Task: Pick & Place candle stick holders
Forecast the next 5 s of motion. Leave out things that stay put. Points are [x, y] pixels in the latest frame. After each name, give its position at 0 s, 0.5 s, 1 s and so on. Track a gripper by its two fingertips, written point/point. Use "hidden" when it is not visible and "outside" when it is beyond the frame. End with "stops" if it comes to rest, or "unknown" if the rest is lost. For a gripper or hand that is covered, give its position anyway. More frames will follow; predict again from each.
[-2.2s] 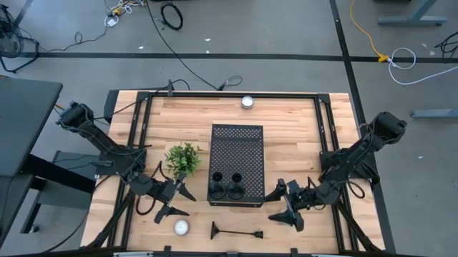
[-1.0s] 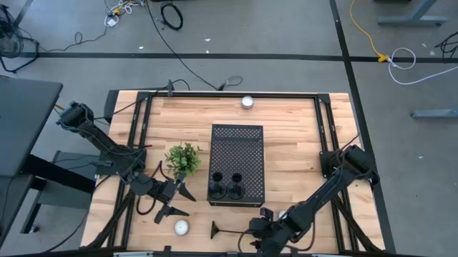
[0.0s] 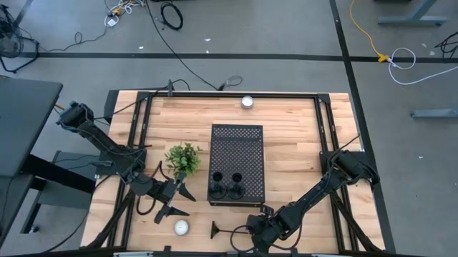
black candlestick holder: [237, 231] [237, 226] [243, 237] [248, 231] [251, 225] [255, 219] [259, 213] [281, 204] [290, 196] [285, 193] [275, 193]
robot's right gripper: [254, 239]/[256, 229] [257, 236]/[258, 231] [262, 246]/[262, 241] [269, 241]/[270, 236] [280, 236]/[281, 230] [285, 240]/[286, 234] [285, 229]/[287, 224] [307, 224]/[310, 220] [314, 217]/[318, 214] [299, 210]/[303, 208] [288, 208]/[294, 208]

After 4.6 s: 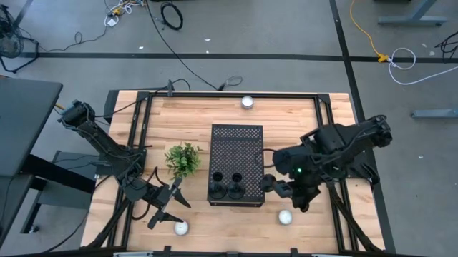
black candlestick holder: [283, 193] [273, 193] [271, 191] [269, 189] [266, 189] [264, 189] [262, 188] [261, 187] stops
robot's left gripper: [191, 208]/[184, 222] [194, 205]/[187, 219] [197, 199]/[191, 213] stops
robot's right gripper: [297, 209]/[302, 208] [284, 208]/[289, 208] [275, 204]/[281, 204] [277, 198]/[282, 198] [273, 201]/[279, 200] [272, 199]/[279, 199] [269, 194]/[276, 194] [265, 188]/[272, 188] [262, 185]/[269, 185] [260, 182]/[267, 183] [260, 180]/[267, 181]

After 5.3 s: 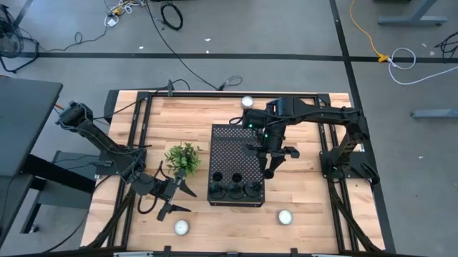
robot's right gripper: [262, 175]/[269, 175] [261, 164]/[268, 164] [264, 147]/[269, 144] [280, 147]/[282, 145] [277, 168]/[278, 167] [279, 202]/[280, 201] [292, 220]/[292, 220] [294, 215]/[294, 214] [293, 213]/[294, 213] [290, 212]/[292, 211] [283, 216]/[287, 210]

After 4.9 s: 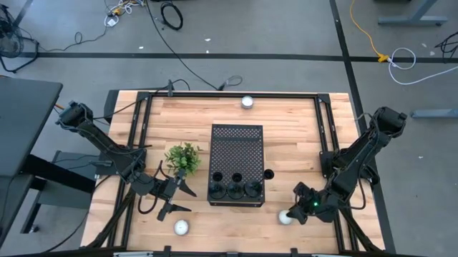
robot's right gripper: [285, 215]/[289, 210] [282, 218]/[285, 210] [283, 220]/[283, 209] [287, 215]/[284, 200] [288, 211]/[285, 196] [295, 219]/[290, 204] [296, 214]/[290, 199] [298, 217]/[292, 203] [300, 219]/[293, 205] [303, 225]/[295, 211] [303, 224]/[294, 211]

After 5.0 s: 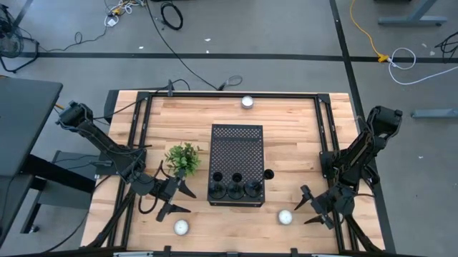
robot's right gripper: [303, 224]/[294, 211] [306, 226]/[296, 213] [308, 228]/[295, 211] [304, 224]/[292, 207] [299, 221]/[289, 203] [295, 225]/[285, 207] [288, 226]/[279, 208] [287, 229]/[277, 210] stops

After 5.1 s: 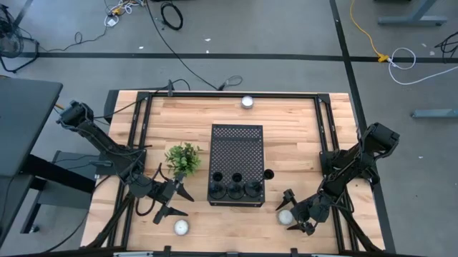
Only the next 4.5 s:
white tealight candle: [286, 217] [285, 217] [285, 216] [285, 216] [285, 216] [288, 216] [292, 215] [295, 214] stops

